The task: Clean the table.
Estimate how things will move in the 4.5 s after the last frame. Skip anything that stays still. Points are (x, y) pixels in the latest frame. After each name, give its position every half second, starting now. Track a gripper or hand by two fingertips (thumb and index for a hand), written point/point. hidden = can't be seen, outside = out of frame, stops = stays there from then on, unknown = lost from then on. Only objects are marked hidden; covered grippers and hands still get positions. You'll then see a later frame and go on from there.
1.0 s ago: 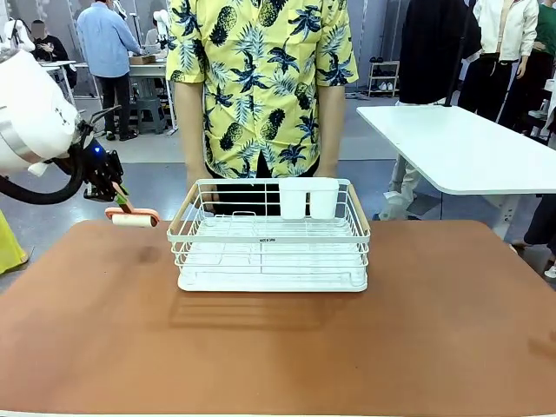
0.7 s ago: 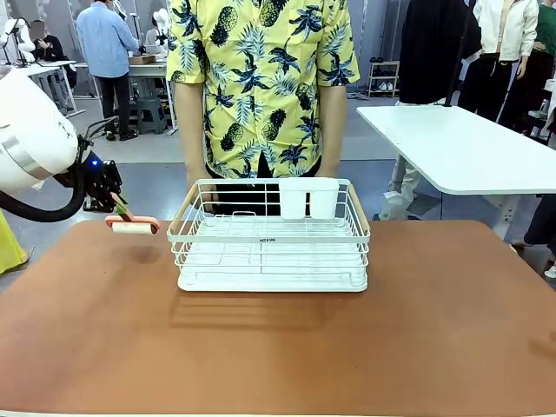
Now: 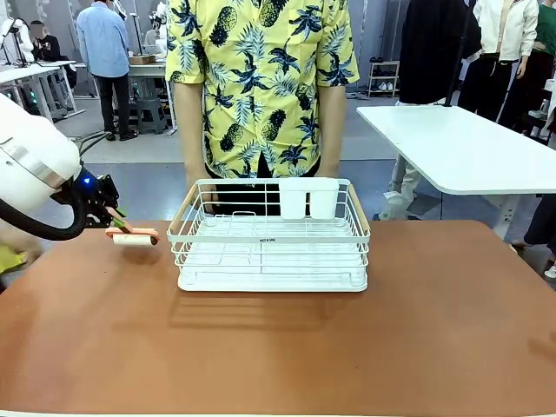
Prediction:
pink lint roller: (129, 231) (129, 241) (127, 243) (127, 255) stops
human hand on the left: (214, 210)/(207, 222) (214, 210)/(207, 222) (213, 210)/(206, 222) (212, 210)/(206, 222) (212, 210)/(206, 222) (211, 210)/(205, 222) (209, 211)/(202, 222) (201, 212)/(193, 222) (192, 212)/(184, 222) (183, 213)/(175, 222)
human hand on the right: (315, 206)/(321, 217) (315, 206)/(321, 217) (315, 206)/(321, 217) (314, 206)/(321, 217) (314, 206)/(321, 217) (314, 206)/(320, 217) (313, 206)/(319, 217) (310, 198)/(316, 209) (307, 190)/(314, 201) (304, 182)/(311, 193)
robot's left gripper: (122, 217)/(120, 224) (121, 215)/(109, 243) (117, 217)/(103, 246) (101, 213)/(80, 243) (97, 196)/(76, 225) stops

